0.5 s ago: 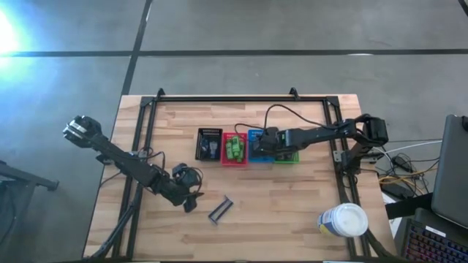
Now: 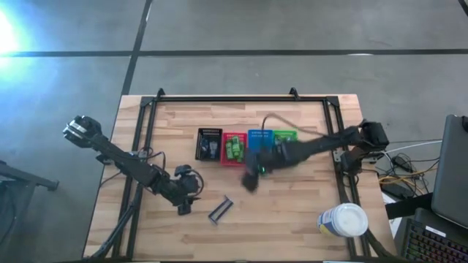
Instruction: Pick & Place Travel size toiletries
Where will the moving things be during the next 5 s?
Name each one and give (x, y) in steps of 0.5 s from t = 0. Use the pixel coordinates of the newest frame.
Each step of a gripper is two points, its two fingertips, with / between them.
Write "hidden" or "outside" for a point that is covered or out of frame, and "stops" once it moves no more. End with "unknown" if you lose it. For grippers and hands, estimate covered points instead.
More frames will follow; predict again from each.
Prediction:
robot's left gripper: (201, 188)/(202, 198) (195, 193)/(195, 202) (183, 201)/(184, 210) (184, 200)/(185, 209) (185, 200)/(186, 208) (185, 200)/(187, 208) (186, 198)/(188, 207) stops
robot's right gripper: (241, 175)/(247, 165) (229, 212)/(228, 202) (227, 220)/(223, 212) (229, 221)/(225, 215) (228, 218)/(223, 210) (229, 215)/(228, 212) (250, 209)/(250, 208) (265, 149)/(266, 149) (258, 151)/(261, 151) (242, 164)/(248, 159) (225, 210)/(224, 201)

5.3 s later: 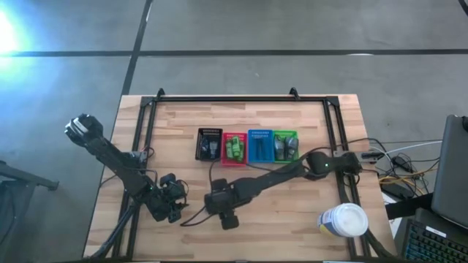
robot's left gripper: (188, 197)/(190, 206) (188, 197)/(190, 206) (188, 197)/(189, 206) (188, 197)/(189, 206) (188, 196)/(189, 206) (188, 197)/(191, 205) (193, 189)/(195, 196) (201, 148)/(199, 155) (185, 129)/(185, 135) (186, 136)/(185, 141) (185, 138)/(184, 143)
robot's right gripper: (219, 213)/(217, 204) (224, 209)/(224, 206) (238, 189)/(239, 188) (255, 142)/(257, 142) (259, 145)/(263, 144) (251, 145)/(260, 141) (259, 145)/(267, 136) (278, 159)/(277, 148) (308, 158)/(300, 144) (297, 160)/(294, 148) (292, 166)/(291, 153)

